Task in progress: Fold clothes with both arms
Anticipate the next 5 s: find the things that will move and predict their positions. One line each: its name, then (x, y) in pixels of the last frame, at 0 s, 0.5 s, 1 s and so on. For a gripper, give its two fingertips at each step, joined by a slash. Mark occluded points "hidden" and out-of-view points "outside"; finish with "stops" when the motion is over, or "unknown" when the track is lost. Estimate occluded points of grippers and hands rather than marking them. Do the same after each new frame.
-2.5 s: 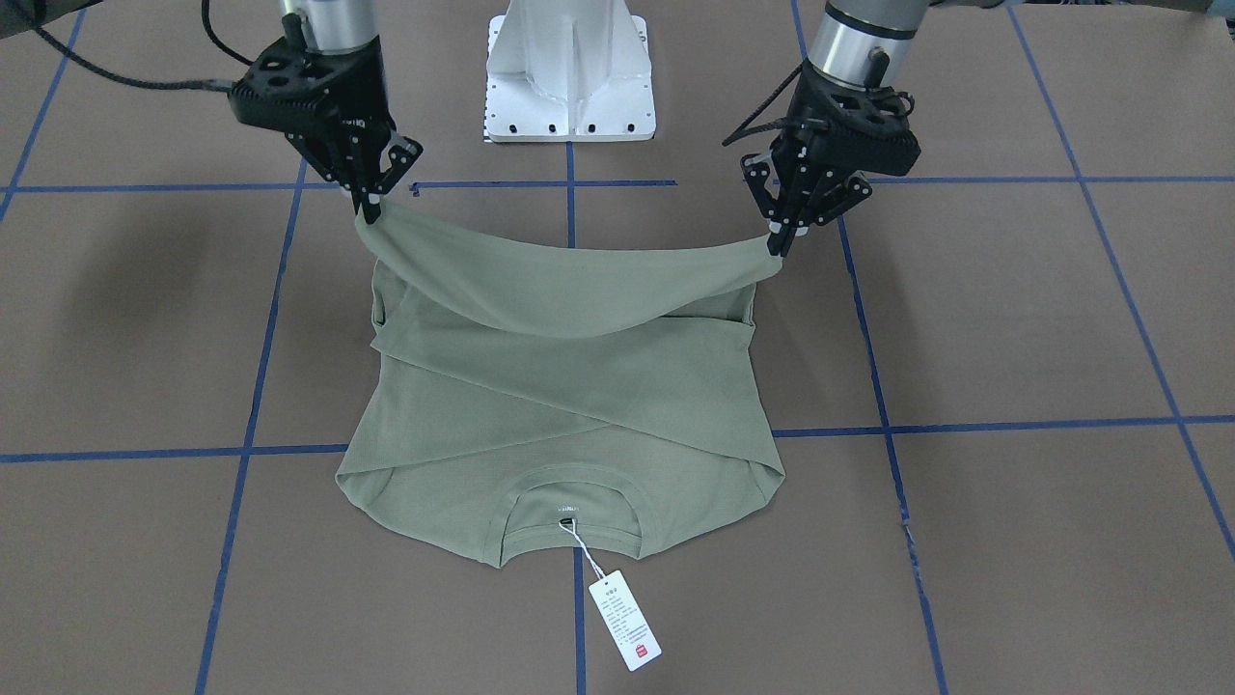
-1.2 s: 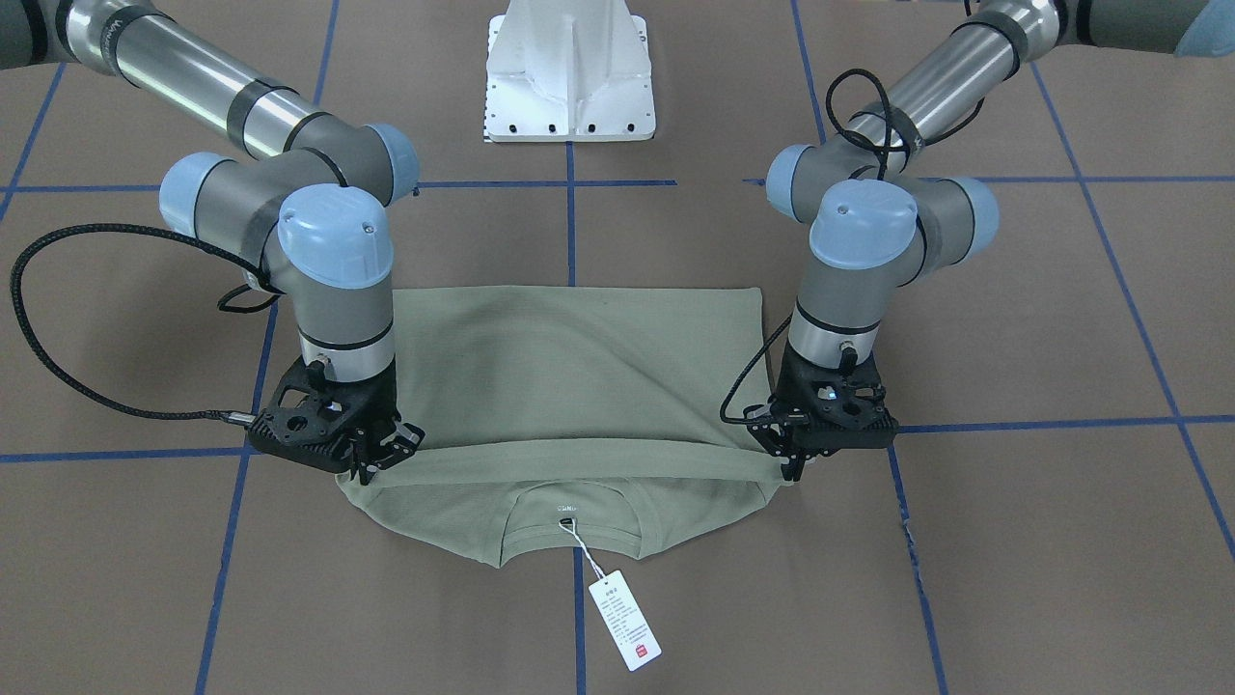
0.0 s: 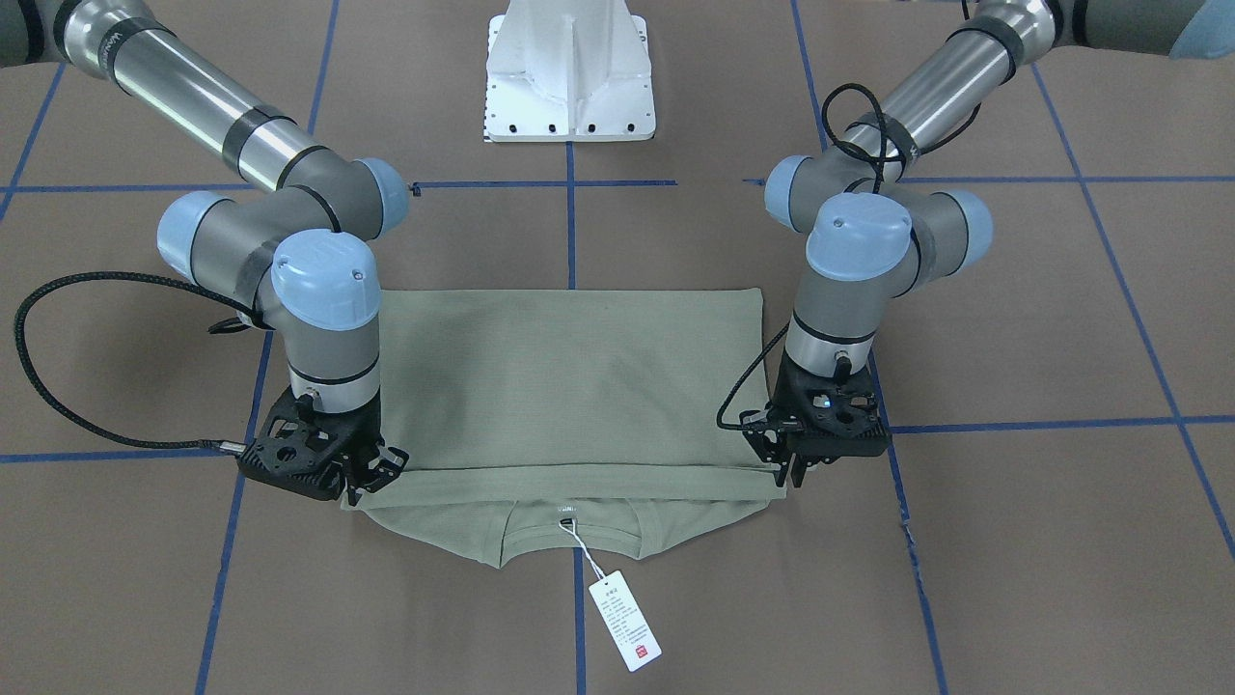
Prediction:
green T-shirt with white tag: (567, 419) (567, 419) (567, 419) (567, 419) (567, 419) (567, 419) (567, 419) (603, 420) (653, 422) (693, 455) (722, 486)
robot's left gripper: (789, 481)/(783, 480) (821, 446)/(750, 434) (787, 355)/(725, 344) (763, 325)/(716, 317) (770, 319)/(723, 312) (752, 313)/(719, 307) (746, 311)/(719, 306) (769, 293)/(768, 293) (865, 357)/(864, 356) (930, 513)/(928, 513) (934, 603)/(931, 603)
robot's right gripper: (351, 499)/(344, 497) (382, 480)/(313, 468) (388, 441)/(309, 432) (388, 437)/(310, 428) (391, 436)/(313, 427) (393, 435)/(315, 426) (395, 433)/(316, 425) (396, 432)/(318, 424) (397, 432)/(319, 424) (401, 430)/(324, 422) (408, 425)/(330, 418)

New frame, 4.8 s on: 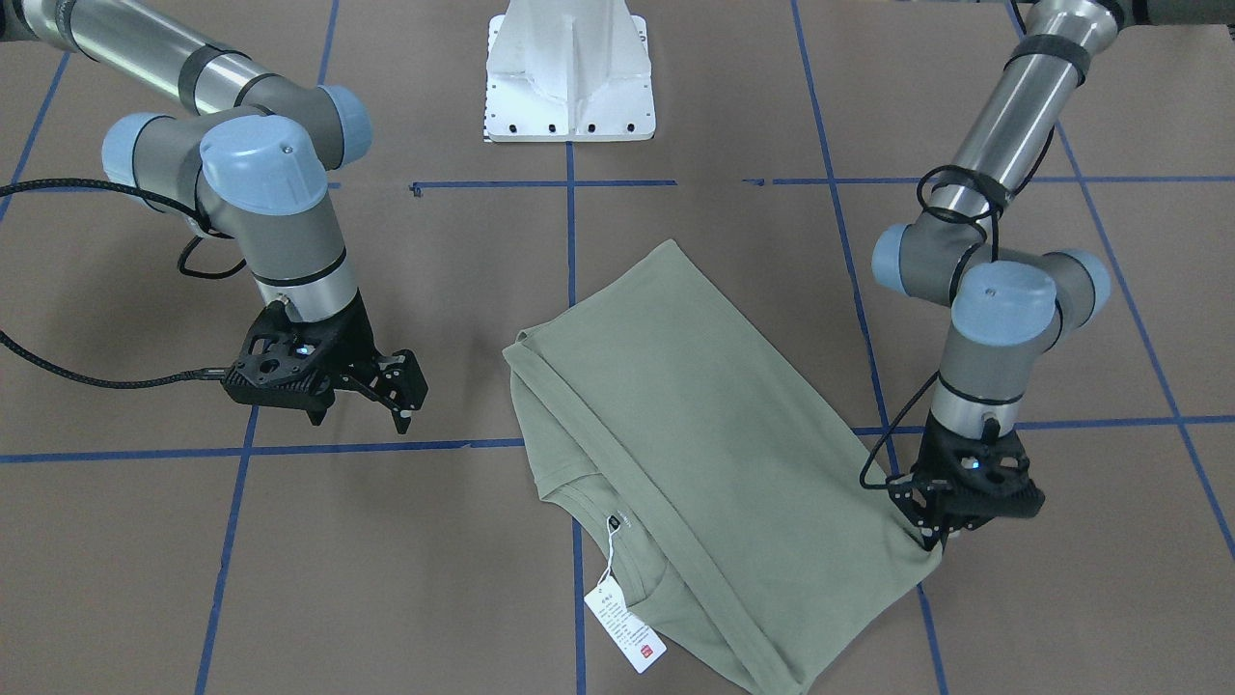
green T-shirt with white tag: (714, 479) (733, 495) stops
robot's left gripper: (929, 581)/(928, 581) (961, 615)/(926, 610) (988, 537)/(907, 514) (978, 505)/(901, 481) stops
robot's right gripper: (404, 428)/(326, 420) (431, 418)/(356, 410) (545, 438)/(487, 420) (586, 445)/(544, 432) (577, 442)/(543, 436) (566, 443)/(533, 438) (560, 442)/(540, 440) (560, 443)/(535, 440) (556, 443)/(538, 441) (546, 446)/(546, 446) (532, 420)/(532, 420)

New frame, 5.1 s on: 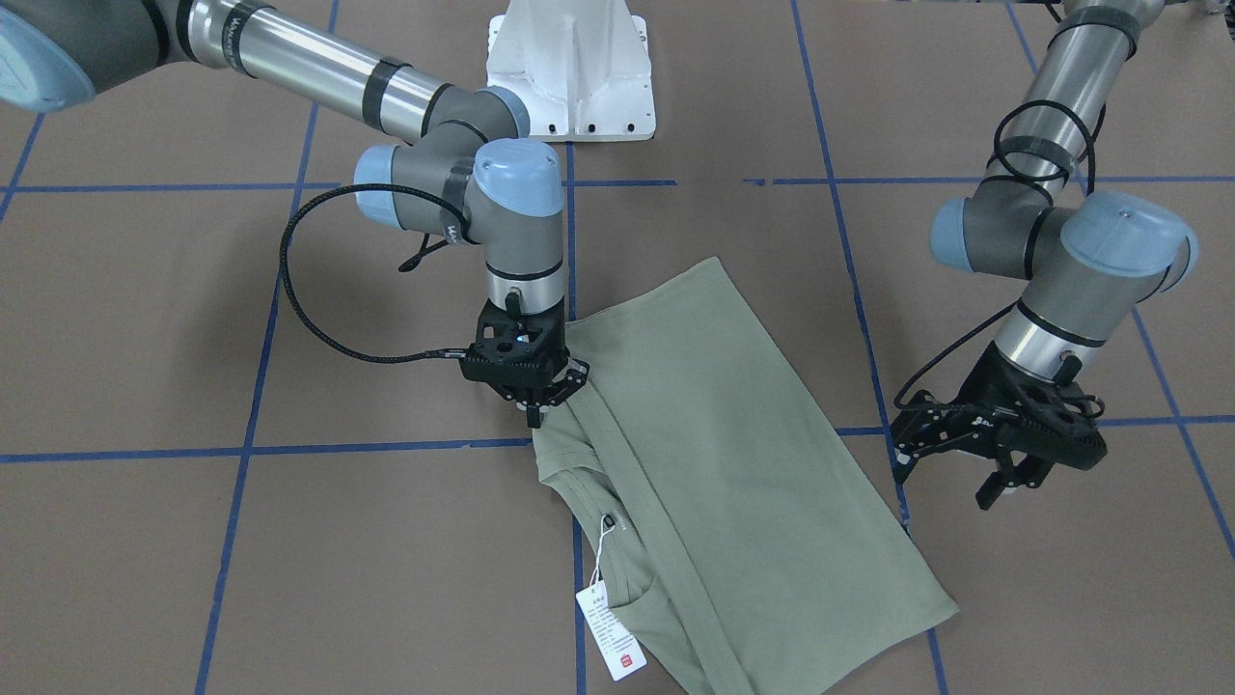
green T-shirt with white tag: (733, 492) (677, 473) (643, 452) (611, 431) (585, 413) stops
robot's right gripper: (526, 413)/(526, 413) (489, 371)/(488, 371) (454, 291)/(454, 291) (457, 273)/(454, 273) (503, 267)/(447, 269) (524, 242)/(459, 254) (522, 235)/(471, 248) (508, 245)/(472, 254) (501, 246)/(484, 250) (501, 243)/(486, 247) (488, 248)/(487, 249)

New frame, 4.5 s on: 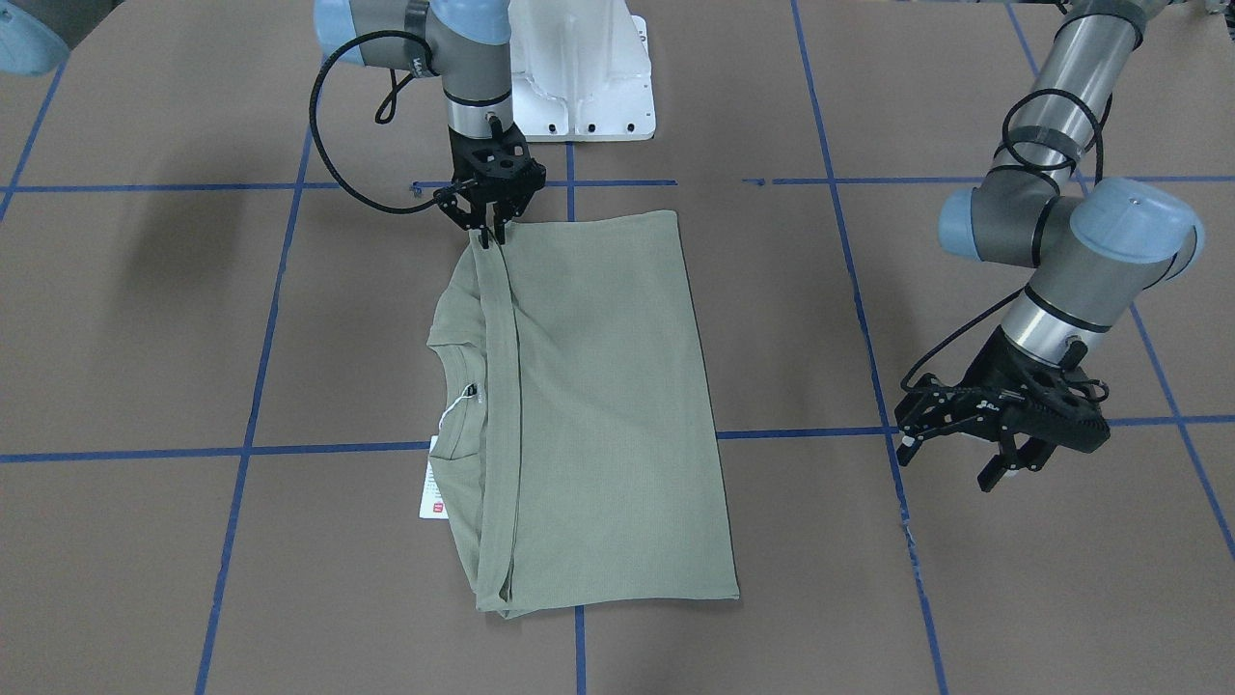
robot's left gripper: (977, 486)/(902, 461) (976, 486)/(901, 461) (975, 485)/(900, 460) (974, 485)/(899, 460) (973, 484)/(898, 459) (971, 483)/(896, 458) (959, 473)/(886, 445) stops
robot's right gripper: (501, 243)/(486, 247) (488, 249)/(487, 249) (461, 248)/(461, 248) (442, 247)/(442, 247) (428, 240)/(415, 241) (472, 267)/(407, 269) (492, 377)/(420, 377) (492, 425)/(419, 427) (487, 429)/(415, 431) (478, 432)/(406, 436) (403, 459)/(327, 466)

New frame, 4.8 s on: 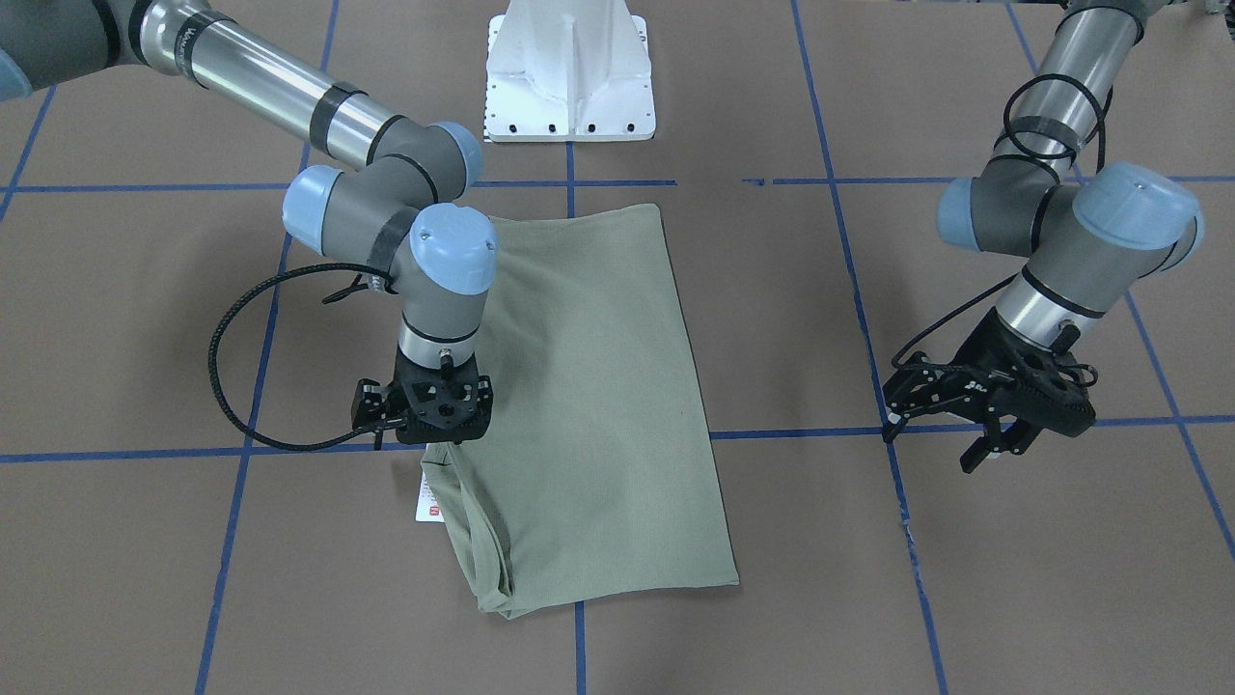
robot's left gripper: (959, 467)/(886, 438) (952, 461)/(879, 432) (879, 392)/(812, 368) (752, 274)/(697, 258) (690, 225)/(651, 223) (676, 216)/(643, 218) (671, 212)/(637, 214) (663, 204)/(630, 205) stops
robot's right gripper: (442, 445)/(368, 451) (375, 464)/(291, 475) (400, 386)/(321, 397) (341, 343)/(280, 346) (345, 327)/(295, 321) (356, 314)/(307, 309) (353, 308)/(304, 303) stops

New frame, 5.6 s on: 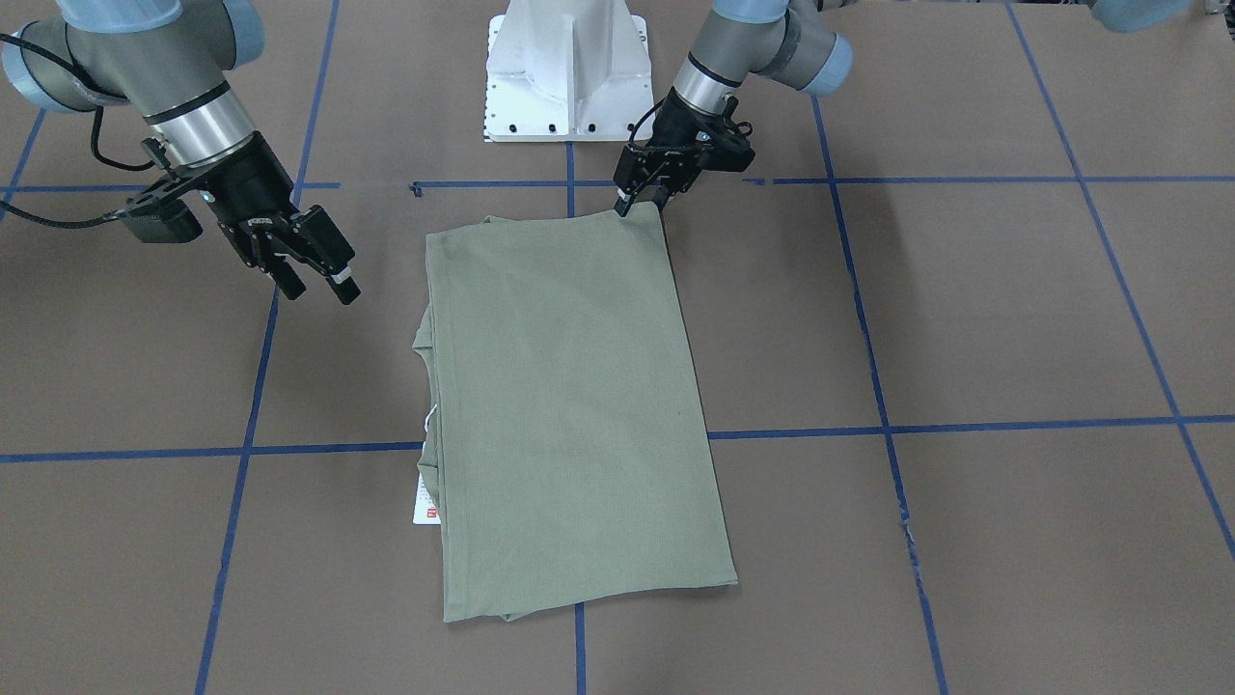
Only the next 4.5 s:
green T-shirt with white tag: (569, 413) (569, 413) (569, 413) (569, 413) (569, 413) (569, 413) (569, 413) (567, 401) (562, 375) (557, 348)
robot's left gripper: (653, 214)/(620, 213) (630, 217)/(628, 216) (630, 217)/(629, 216) (628, 215)/(627, 215) (627, 214)/(626, 214) (626, 212)/(625, 212) (625, 211)/(624, 211) (625, 211)/(624, 211) (625, 211)/(625, 211) (624, 177)/(623, 177)
robot's right gripper: (352, 302)/(302, 298) (368, 300)/(319, 295) (456, 233)/(407, 218) (490, 221)/(441, 204) (491, 239)/(448, 222) (485, 255)/(442, 236) (486, 256)/(445, 238) (488, 258)/(467, 248) (486, 257)/(483, 255) (487, 210)/(484, 209)

